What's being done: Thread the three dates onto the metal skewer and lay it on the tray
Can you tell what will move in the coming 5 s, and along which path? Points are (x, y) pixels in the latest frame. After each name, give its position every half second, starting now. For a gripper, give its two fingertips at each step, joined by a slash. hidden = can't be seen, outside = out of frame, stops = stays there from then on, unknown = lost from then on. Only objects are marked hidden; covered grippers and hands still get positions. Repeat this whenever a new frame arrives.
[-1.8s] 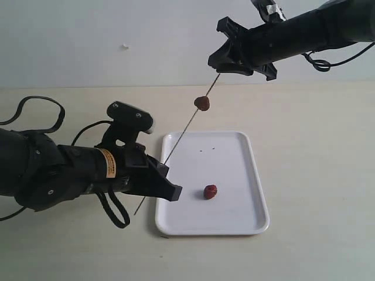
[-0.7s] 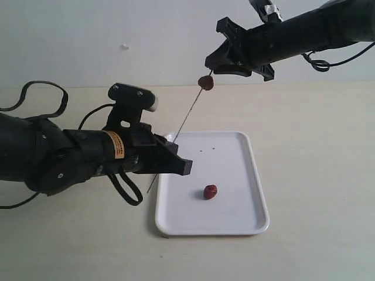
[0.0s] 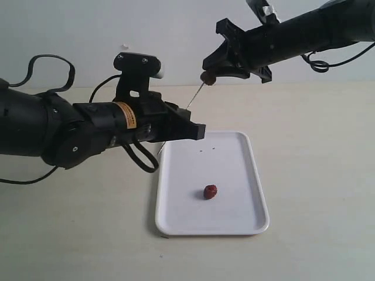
thin metal skewer: (192, 102) (194, 106) (155, 96) (117, 88) (105, 89) (102, 87) stops
dark red date: (208, 78) (210, 87) (169, 81) (129, 78) (117, 80) (114, 77) (114, 76) (113, 77) stops
red date: hidden (215, 76) (176, 71) (137, 69) (125, 72) (122, 69) (121, 67) (121, 69) stops
robot's left gripper: (189, 117)/(190, 118) (188, 122)/(189, 122) (141, 126)/(142, 127) (105, 106)/(106, 106) (94, 109)/(95, 110) (90, 105)/(91, 106) (91, 105)/(92, 105) (91, 105)/(92, 105) (89, 108)/(90, 108) stops
robot's right gripper: (200, 66)/(208, 74) (195, 64)/(213, 79) (210, 83)/(231, 87) (220, 155)/(235, 136) (186, 176)/(213, 159) (189, 195)/(219, 182) (191, 199)/(221, 186) (194, 202)/(224, 188) (198, 208)/(227, 194) (203, 207)/(224, 198) (209, 206)/(221, 201)

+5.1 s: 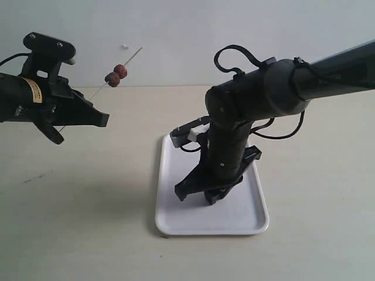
thin metal skewer: (101, 90) (99, 97) (115, 108) (132, 108) (150, 107) (153, 107) (154, 107) (155, 106) (157, 105) stops
dark red date: (112, 80) (113, 87) (134, 97) (149, 99) (163, 102) (166, 102) (167, 102) (168, 101) stops
red date: (120, 71) (121, 80) (145, 89) (161, 91) (177, 93) (180, 94) (180, 94) stops
robot's left gripper: (89, 108)/(90, 109) (86, 115)/(87, 115) (101, 123)/(102, 124) (118, 121)/(119, 122) (123, 126)/(124, 128) (125, 125)/(125, 126) (125, 125)/(126, 126) (125, 125)/(126, 126) (128, 122)/(129, 123) stops
robot's right gripper: (209, 204)/(220, 198) (231, 175)/(240, 172) (219, 105)/(226, 107) (222, 68)/(229, 71) (229, 69)/(235, 75) (227, 57)/(232, 65) (226, 64)/(231, 71) (216, 66)/(221, 74) (217, 69)/(222, 76) stops

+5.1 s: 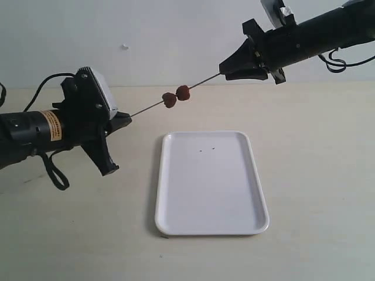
thin metal skewer: (157, 104) (156, 103) (153, 100) (149, 98) (153, 100) (159, 103) (172, 104) (188, 102) (193, 102) (194, 98) (195, 97)
dark red date: (169, 100) (169, 98) (166, 94) (162, 89) (166, 90) (173, 93) (185, 91) (199, 88) (206, 86) (207, 81) (207, 80)
red date: (183, 93) (183, 91) (178, 85) (173, 80) (177, 81) (183, 83) (194, 80) (208, 76) (215, 74) (216, 68) (215, 68)
robot's left gripper: (129, 119)/(130, 120) (132, 117)/(133, 118) (135, 104)/(136, 105) (123, 108)/(123, 109) (140, 122)/(141, 123) (147, 125)/(148, 126) (164, 129)/(165, 130) (174, 126)/(176, 126) (181, 127)/(182, 128) (183, 121)/(184, 122) (185, 122)/(186, 122)
robot's right gripper: (217, 70)/(223, 77) (217, 70)/(223, 77) (208, 72)/(214, 79) (221, 60)/(226, 67) (226, 35)/(231, 41) (222, 32)/(227, 39) (231, 29)/(236, 36) (230, 28)/(235, 35) (230, 26)/(234, 33) (230, 21)/(234, 31) (229, 17)/(232, 27)

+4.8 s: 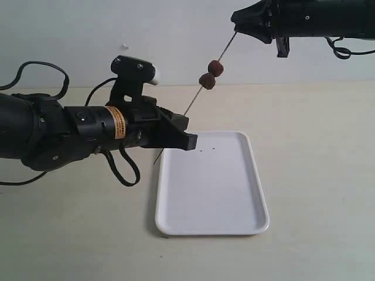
thin metal skewer: (195, 98) (194, 97) (195, 97) (197, 98) (197, 98) (197, 98) (199, 95) (201, 92) (207, 85) (216, 69) (216, 64)
dark red date: (207, 81) (206, 80) (207, 80) (209, 81) (209, 81) (209, 80) (210, 77) (213, 74) (217, 68) (226, 55) (226, 52)
red date: (216, 68) (214, 67) (216, 67) (217, 68) (217, 68) (217, 67) (218, 64) (221, 61) (226, 56) (234, 44) (232, 42)
robot's left gripper: (185, 122)/(186, 123) (185, 121)/(186, 121) (186, 120)/(187, 121) (187, 122)/(188, 122) (188, 122)/(189, 122) (188, 121)/(189, 121) (189, 119)/(190, 119) (190, 118)/(191, 118) (197, 108)/(198, 108) (209, 85)/(210, 86) (206, 85)/(207, 85)
robot's right gripper: (230, 17)/(233, 27) (228, 17)/(232, 27) (228, 17)/(232, 27) (229, 17)/(232, 27) (229, 19)/(233, 29) (229, 19)/(233, 29) (229, 20)/(232, 29) (229, 21)/(232, 30) (230, 21)/(233, 30) (230, 23)/(234, 31) (226, 22)/(234, 39)

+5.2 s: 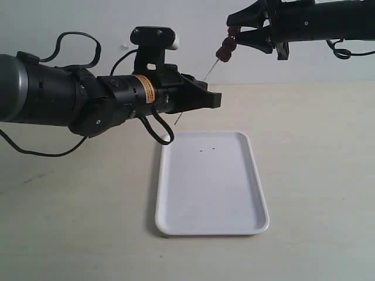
thin metal skewer: (214, 66) (207, 82) (188, 114) (182, 147) (181, 167) (181, 174) (194, 191) (202, 201) stops
dark red date: (224, 54) (219, 70) (200, 104) (198, 133) (196, 153) (196, 159) (209, 173) (217, 180) stops
red date: (230, 44) (224, 61) (207, 96) (205, 124) (202, 145) (202, 152) (215, 164) (223, 171) stops
small red date: (234, 31) (230, 49) (214, 86) (213, 113) (210, 135) (209, 143) (221, 154) (229, 161) stops
robot's left gripper: (205, 88)/(206, 88) (198, 101)/(199, 101) (175, 130)/(176, 131) (170, 164)/(172, 164) (172, 182)/(173, 183) (176, 187)/(177, 187) (172, 191)/(193, 200) (167, 172)/(196, 184) (135, 121)/(136, 121) (26, 120)/(26, 120) outside
robot's right gripper: (226, 20)/(234, 39) (229, 30)/(239, 46) (259, 39)/(271, 53) (247, 46)/(252, 53) (247, 17)/(249, 19) (238, 13)/(240, 14) (238, 13)/(240, 14) (244, 27)/(245, 28) (264, 40)/(264, 40) (342, 41)/(342, 41) outside

